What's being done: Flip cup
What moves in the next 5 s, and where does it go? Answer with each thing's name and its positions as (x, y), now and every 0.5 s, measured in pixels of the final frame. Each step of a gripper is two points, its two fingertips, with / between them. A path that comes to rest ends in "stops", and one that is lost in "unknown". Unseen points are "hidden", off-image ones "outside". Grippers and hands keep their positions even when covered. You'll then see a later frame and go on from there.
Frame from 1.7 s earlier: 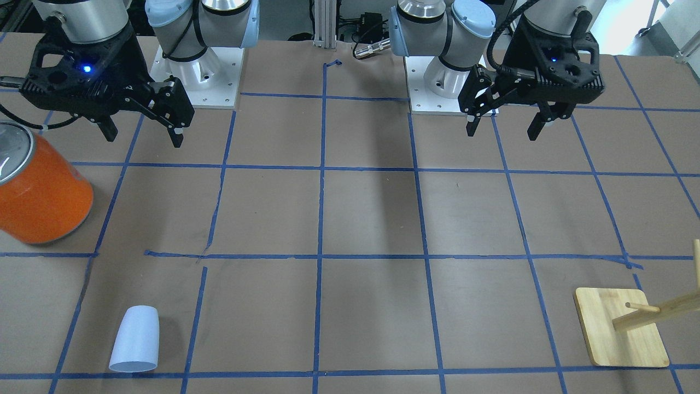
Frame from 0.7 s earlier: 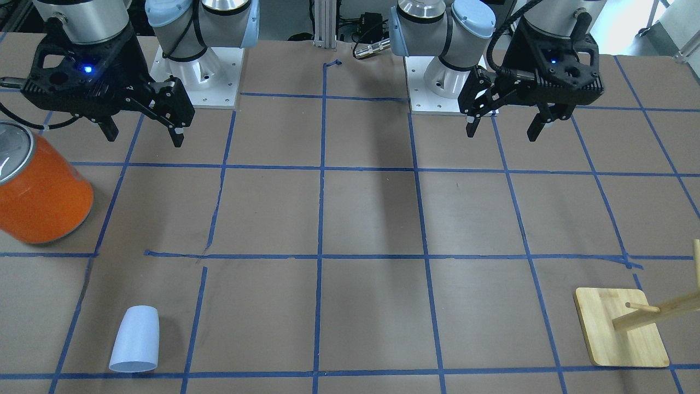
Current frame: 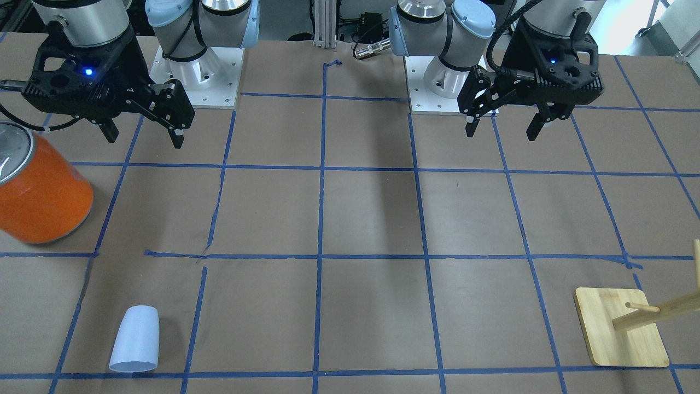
light blue cup: (136, 339) (136, 339) (136, 339) (138, 340) (148, 343) (157, 346) (184, 343) (277, 317) (343, 294) (343, 280) (343, 271)
robot's right gripper: (177, 144)/(117, 139) (164, 164)/(105, 159) (143, 249)/(87, 245) (154, 308)/(105, 308) (163, 331)/(117, 332) (163, 335)/(125, 336) (205, 325)/(167, 335) (305, 292)/(275, 315) (342, 271)/(327, 300) (346, 261)/(341, 291) (341, 255)/(339, 285)

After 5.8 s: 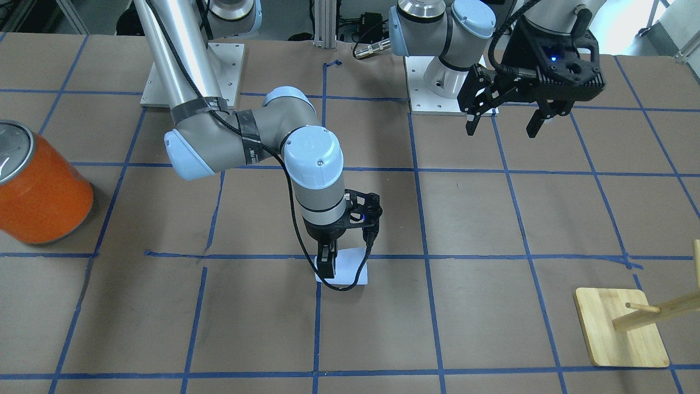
robot's left gripper: (526, 135)/(471, 133) (512, 141)/(459, 135) (492, 160)/(445, 151) (442, 212)/(405, 200) (405, 240)/(376, 232) (385, 252)/(361, 245) (379, 261)/(357, 257) (367, 266)/(348, 265) (352, 266)/(336, 265) (337, 264)/(331, 263) (335, 263)/(334, 263)
robot's right gripper: (333, 232)/(330, 270) (276, 183)/(258, 224) (195, 126)/(152, 160) (185, 122)/(127, 135) (167, 135)/(108, 130) (168, 139)/(108, 135) stops

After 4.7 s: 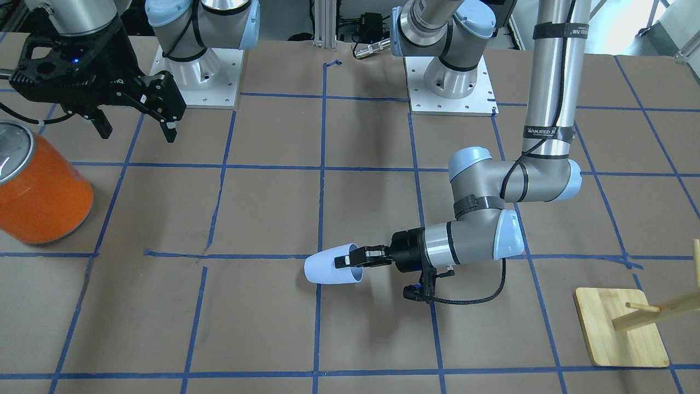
light blue cup: (334, 265) (356, 276) (380, 286) (439, 297) (498, 308) (504, 311) stops
robot's left gripper: (334, 263)/(334, 263) (337, 266)/(336, 266) (374, 281)/(372, 282) (439, 284)/(437, 284) (493, 300)/(490, 300) (492, 307)/(490, 307) (493, 306)/(482, 305) (524, 272)/(481, 266) (514, 207)/(457, 201) (504, 131)/(445, 124) (523, 135)/(465, 131)

